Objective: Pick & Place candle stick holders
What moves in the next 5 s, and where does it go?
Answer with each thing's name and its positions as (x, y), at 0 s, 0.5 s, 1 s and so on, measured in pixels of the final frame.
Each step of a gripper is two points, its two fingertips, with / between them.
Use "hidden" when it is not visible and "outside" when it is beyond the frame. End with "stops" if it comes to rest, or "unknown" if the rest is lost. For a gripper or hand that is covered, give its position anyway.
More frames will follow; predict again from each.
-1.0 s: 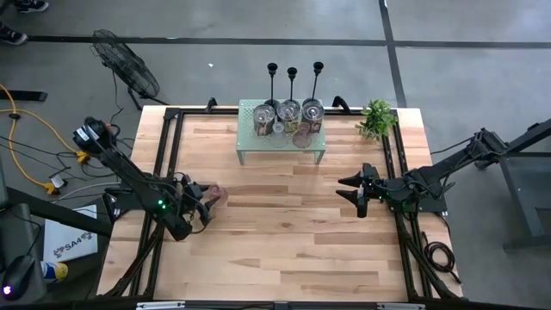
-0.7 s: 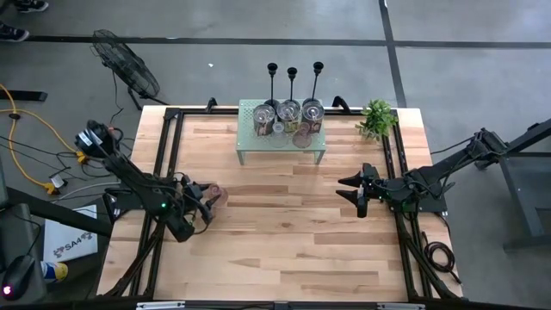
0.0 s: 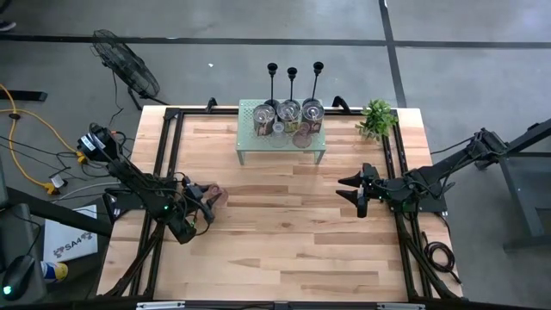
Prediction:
pink glass candlestick holder: (217, 195) (217, 195) (217, 193) (231, 170) (243, 146) (245, 134) (250, 134) stops
robot's left gripper: (217, 186)/(222, 194) (218, 187)/(222, 193) (222, 186)/(226, 191) (234, 163)/(239, 168) (246, 137)/(251, 143) (249, 126)/(252, 132) (254, 126)/(257, 132) stops

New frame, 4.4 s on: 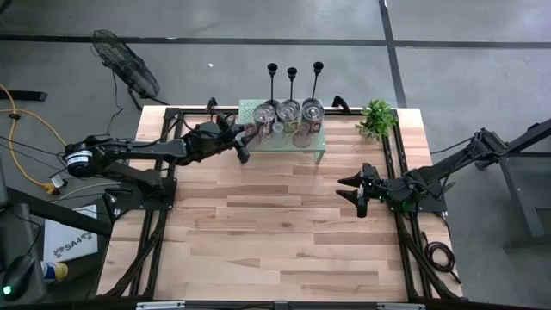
robot's left gripper: (252, 125)/(257, 132) (254, 126)/(259, 133) (253, 124)/(258, 132) (253, 124)/(258, 132) (253, 123)/(259, 134) (251, 119)/(258, 133) (243, 134)/(246, 146) (230, 159)/(230, 159) (215, 177)/(215, 177) (217, 184)/(217, 184) (219, 185)/(219, 185)

